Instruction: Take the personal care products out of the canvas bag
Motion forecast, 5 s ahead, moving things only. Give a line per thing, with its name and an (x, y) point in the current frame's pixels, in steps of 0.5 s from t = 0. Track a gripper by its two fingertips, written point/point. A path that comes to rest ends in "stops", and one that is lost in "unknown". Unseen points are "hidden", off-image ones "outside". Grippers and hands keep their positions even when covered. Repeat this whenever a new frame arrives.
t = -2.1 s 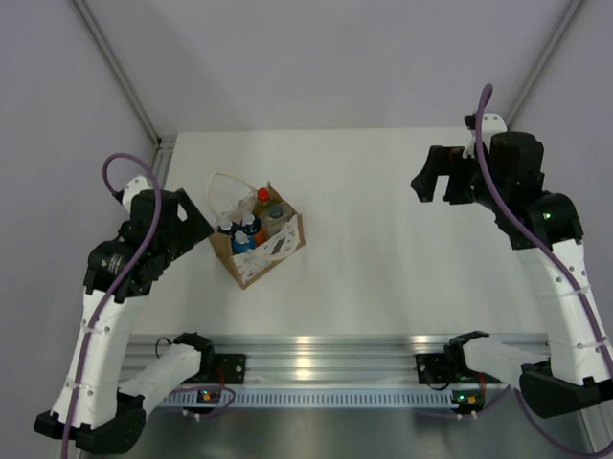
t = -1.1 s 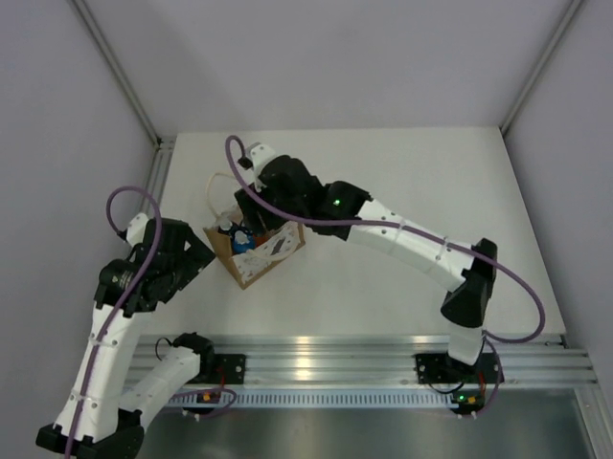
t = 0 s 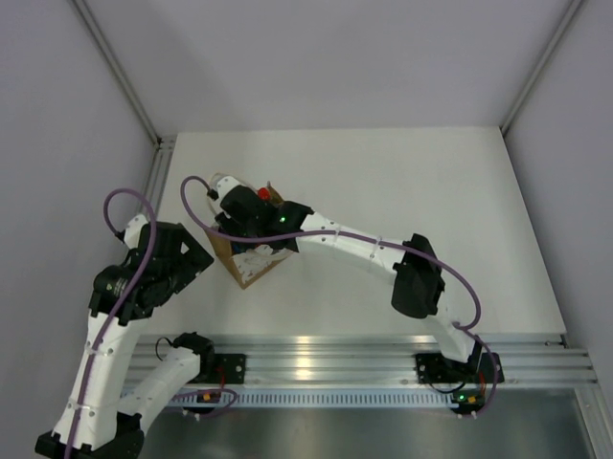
orange bottle with light blue top: (247, 252) (247, 252) (247, 252) (247, 252) (247, 252) (246, 248) (246, 236) (252, 222) (276, 202) (326, 188) (366, 199)
robot's right gripper: (236, 241)/(245, 233) (237, 237)/(240, 234) (236, 240)/(244, 233) (239, 239)/(243, 235) (240, 238)/(244, 234) (241, 235)/(245, 231) (237, 215)/(242, 210) (240, 195)/(245, 190) (256, 172)/(262, 167) (335, 147)/(341, 145) (369, 173)/(375, 172)

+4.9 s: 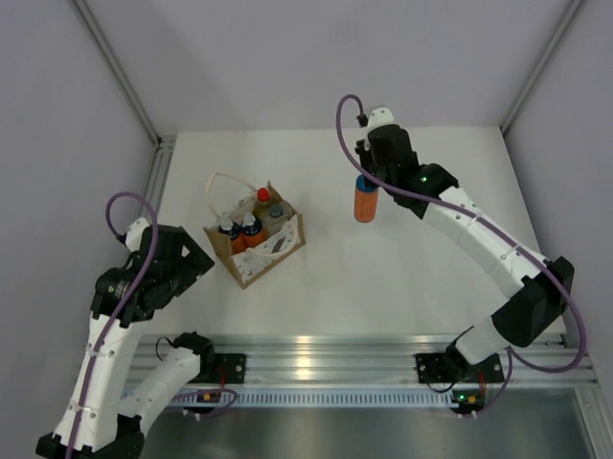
robot's right gripper: (364, 168)/(370, 167) (370, 179)/(376, 178) (367, 186)/(373, 185) (351, 182)/(376, 175) (263, 192)/(279, 180) (234, 219)/(250, 211) (239, 221)/(252, 214) (243, 220)/(252, 215) stops

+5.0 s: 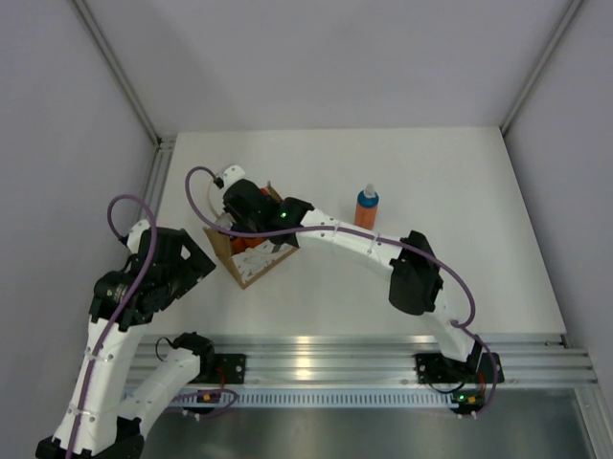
orange bottle with navy top: (254, 233) (254, 233) (253, 228) (255, 217) (274, 204) (323, 208) (349, 223) (343, 222) (344, 231) stops
robot's left gripper: (177, 289)/(208, 264) (176, 289)/(208, 264) (177, 289)/(209, 264) (178, 292)/(210, 268) (179, 294)/(211, 270) (181, 297)/(211, 272) (181, 296)/(213, 271) (184, 294)/(216, 271) (183, 273)/(218, 254) (183, 264)/(220, 247) (192, 245)/(227, 235)
robot's right gripper: (244, 222)/(249, 218) (244, 221)/(249, 217) (244, 209)/(249, 205) (248, 190)/(254, 186) (264, 173)/(271, 168) (321, 164)/(328, 161) (347, 202)/(353, 199) (342, 201)/(348, 199) (341, 205)/(346, 203) (333, 208)/(353, 201) (343, 187)/(367, 179)

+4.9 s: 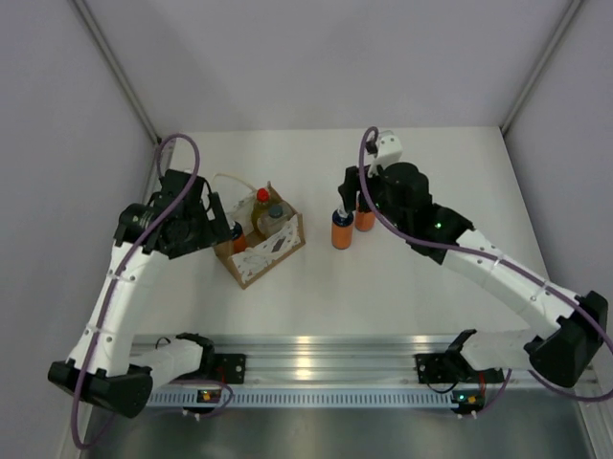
robot's left gripper: (190, 249)/(226, 238) (208, 215)/(236, 216) (226, 212)/(249, 216) (220, 213)/(244, 217) (218, 218)/(240, 221) (218, 221)/(237, 224) (219, 222)/(232, 224) (222, 223)/(231, 224) (223, 223)/(232, 224) (223, 223)/(230, 224) (222, 216)/(229, 216)
robot's right gripper: (340, 187)/(364, 180) (346, 195)/(371, 187) (353, 200)/(378, 192) (353, 204)/(378, 195) stops

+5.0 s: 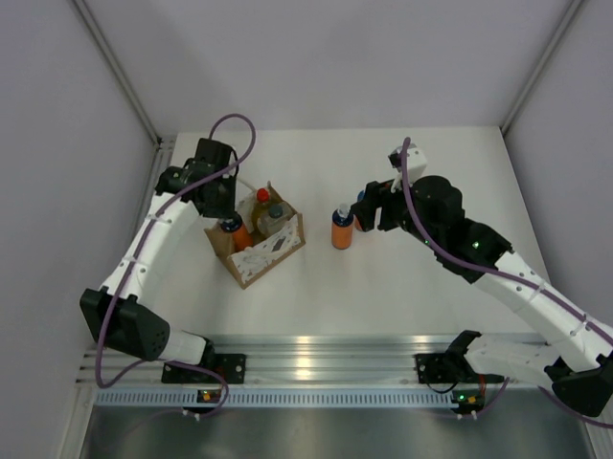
orange bottle with navy top: (238, 232) (234, 224) (230, 216) (220, 219) (200, 219) (232, 220) (267, 217) (307, 228) (322, 237) (328, 253) (333, 253)
robot's left gripper: (221, 215)/(229, 216) (216, 197)/(225, 197) (208, 200)/(216, 199) (196, 202)/(205, 200) (175, 198)/(185, 196) (207, 196)/(215, 194) (239, 191)/(247, 190) (284, 198)/(292, 199) (317, 216)/(325, 220) (325, 236)/(332, 240) (330, 233)/(339, 237)
robot's right gripper: (353, 206)/(378, 198) (352, 206)/(376, 198) (351, 205)/(376, 197) (350, 206)/(375, 197) (350, 207)/(374, 197) (351, 206)/(375, 197) (360, 204)/(386, 195) (380, 202)/(409, 196) (396, 202)/(427, 197) (403, 201)/(436, 197) (409, 202)/(443, 198)

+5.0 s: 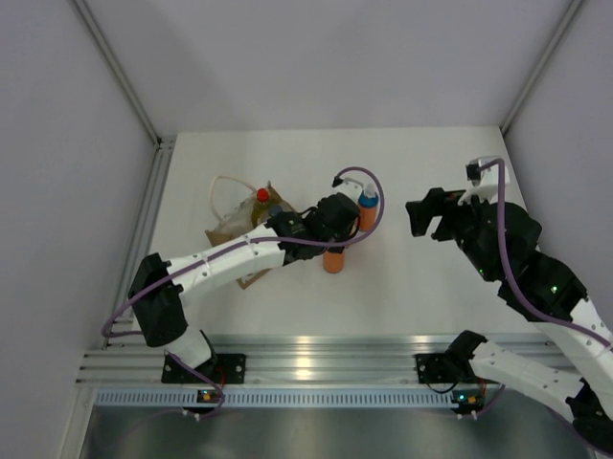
yellow bottle with red cap: (263, 214) (263, 214) (263, 214) (263, 214) (263, 214) (263, 214) (263, 214) (263, 214) (261, 213) (261, 204) (259, 185)
robot's left gripper: (329, 232)/(341, 237) (317, 209)/(350, 222) (254, 176)/(292, 175) (238, 193)/(270, 195) (249, 199)/(270, 202) (254, 195)/(271, 197) (256, 196)/(269, 199) (256, 196)/(268, 198) (252, 195)/(264, 197) (251, 181)/(263, 183) (246, 154)/(259, 155)
robot's right gripper: (409, 202)/(443, 198) (409, 202)/(443, 198) (405, 202)/(439, 198) (402, 203)/(435, 199) (401, 203)/(435, 199) (400, 203)/(433, 199) stops

